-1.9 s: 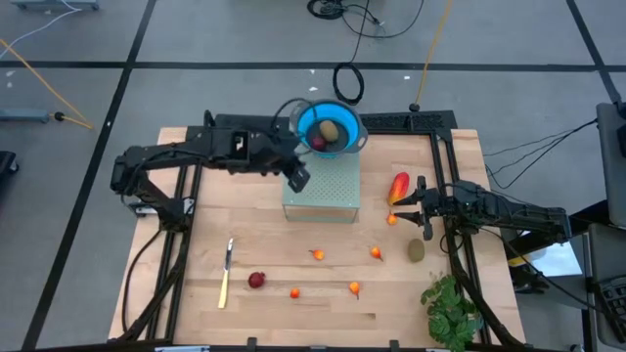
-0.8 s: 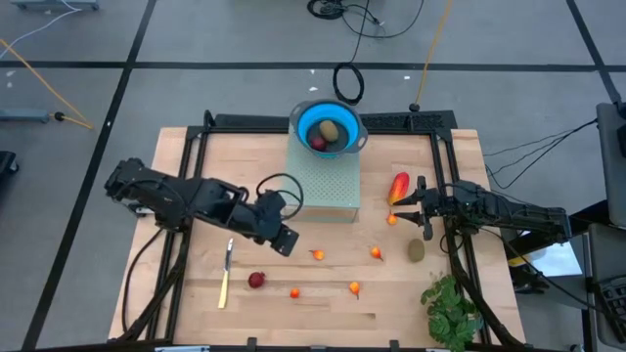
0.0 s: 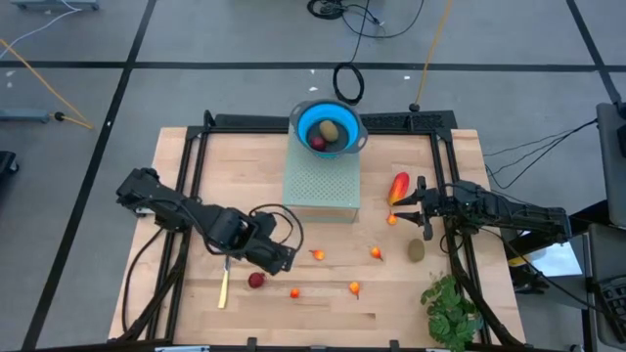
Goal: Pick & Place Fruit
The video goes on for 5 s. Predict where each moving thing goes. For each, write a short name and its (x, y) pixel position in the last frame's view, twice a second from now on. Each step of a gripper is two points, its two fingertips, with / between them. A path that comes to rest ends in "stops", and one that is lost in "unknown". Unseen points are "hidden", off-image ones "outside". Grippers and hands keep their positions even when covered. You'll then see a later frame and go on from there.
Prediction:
robot's left gripper: (268, 253)/(277, 256) (268, 271)/(276, 275) (256, 273)/(262, 279) (252, 266)/(262, 277) (246, 269)/(261, 286) (244, 275)/(259, 292) (244, 275)/(258, 292) (247, 274)/(261, 290) (251, 272)/(264, 289) (253, 271)/(265, 288) (255, 277)/(263, 286)

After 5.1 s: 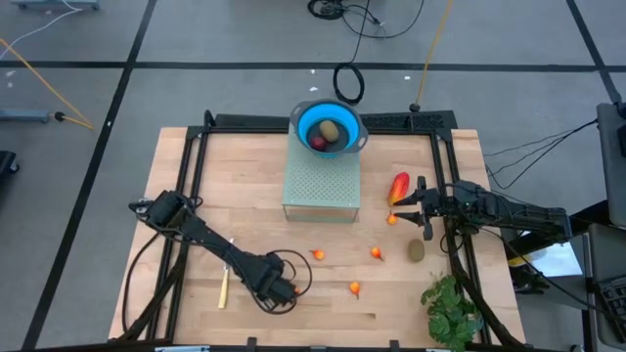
dark red pomegranate: hidden hidden hidden hidden hidden (358, 213) (380, 185) (394, 165) (391, 150) (385, 134) (375, 136)
robot's left gripper: (255, 278)/(262, 287) (267, 283)/(275, 293) (288, 273)/(295, 284) (310, 254)/(317, 265) (325, 235)/(331, 245) (367, 211)/(368, 225) (395, 175)/(395, 191) (402, 150)/(404, 168) (399, 143)/(404, 158) (389, 127)/(396, 130) (388, 122)/(395, 123)

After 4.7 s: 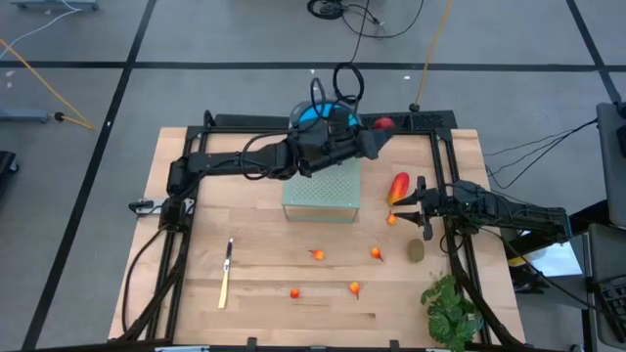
dark red pomegranate: (383, 128) (369, 141) (349, 152) hidden hidden hidden hidden hidden hidden hidden (316, 128)
robot's left gripper: (388, 123)/(395, 124) (383, 128)/(391, 130) (344, 150)/(357, 151) (326, 141)/(339, 144) (318, 121)/(331, 125) (314, 113)/(326, 117) (318, 120)/(329, 125) (314, 123)/(325, 128) (313, 125)/(324, 130) (315, 122)/(328, 129) (318, 112)/(334, 120)

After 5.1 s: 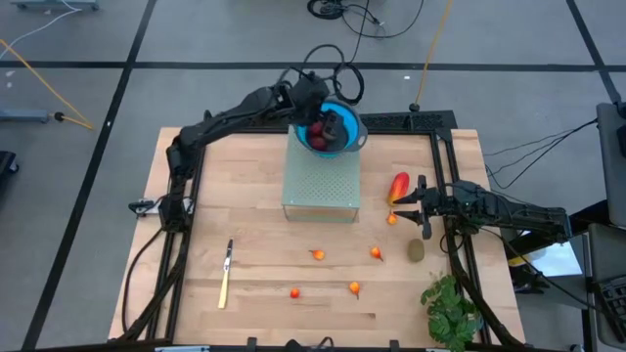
robot's left gripper: (318, 109)/(334, 116) (305, 123)/(322, 132) (297, 160)/(313, 171) (293, 176)/(310, 188) (293, 183)/(310, 195) (297, 212)/(314, 224) (302, 233)/(318, 245) (306, 237)/(320, 250) (294, 230)/(305, 243) (281, 225)/(289, 239) (262, 213)/(267, 227)
robot's right gripper: (394, 212)/(393, 203) (394, 212)/(393, 203) (394, 212)/(393, 203) (394, 209)/(393, 200) (394, 209)/(393, 200) (394, 210)/(393, 201) (394, 210)/(393, 201) (394, 210)/(393, 201) (394, 209)/(393, 201) (395, 195)/(395, 189) (396, 181)/(397, 176)

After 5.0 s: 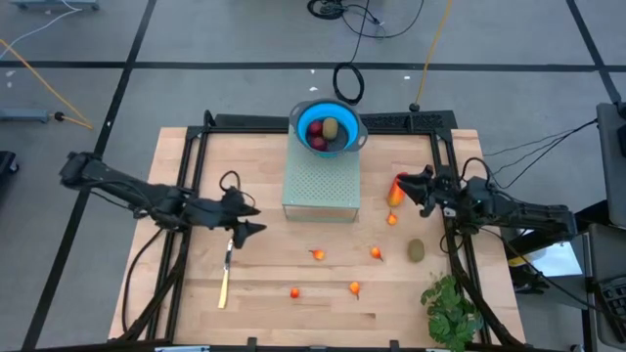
robot's left gripper: (262, 213)/(267, 227) (253, 201)/(255, 217) (252, 195)/(255, 211) (253, 188)/(256, 204) (254, 185)/(257, 202) (255, 186)/(257, 204) (255, 184)/(256, 202) (249, 181)/(250, 198) stops
robot's right gripper: (396, 181)/(397, 176) (389, 178)/(389, 176) (385, 172)/(385, 172) (382, 175)/(382, 175) (394, 176)/(394, 176) (394, 183)/(394, 183) (390, 185)/(398, 183) (397, 189)/(406, 188) (397, 186)/(406, 186) stops

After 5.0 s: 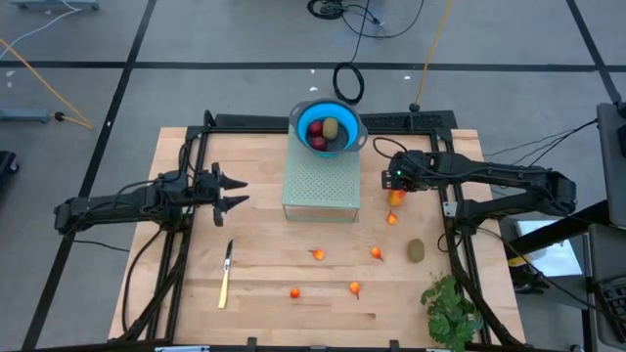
red-yellow mango: (398, 189) (398, 189) (398, 189) (398, 189) (399, 189) (401, 189) (395, 184) (389, 180) (390, 165) (392, 154) (391, 154)
robot's right gripper: (393, 183)/(407, 183) (391, 184)/(412, 184) (389, 186)/(412, 186) (388, 182)/(409, 184) (390, 185)/(411, 188) (393, 187)/(409, 189) (387, 188)/(397, 190) (377, 176)/(387, 178) (381, 161)/(389, 163) (382, 148)/(388, 150) (382, 150)/(388, 149)

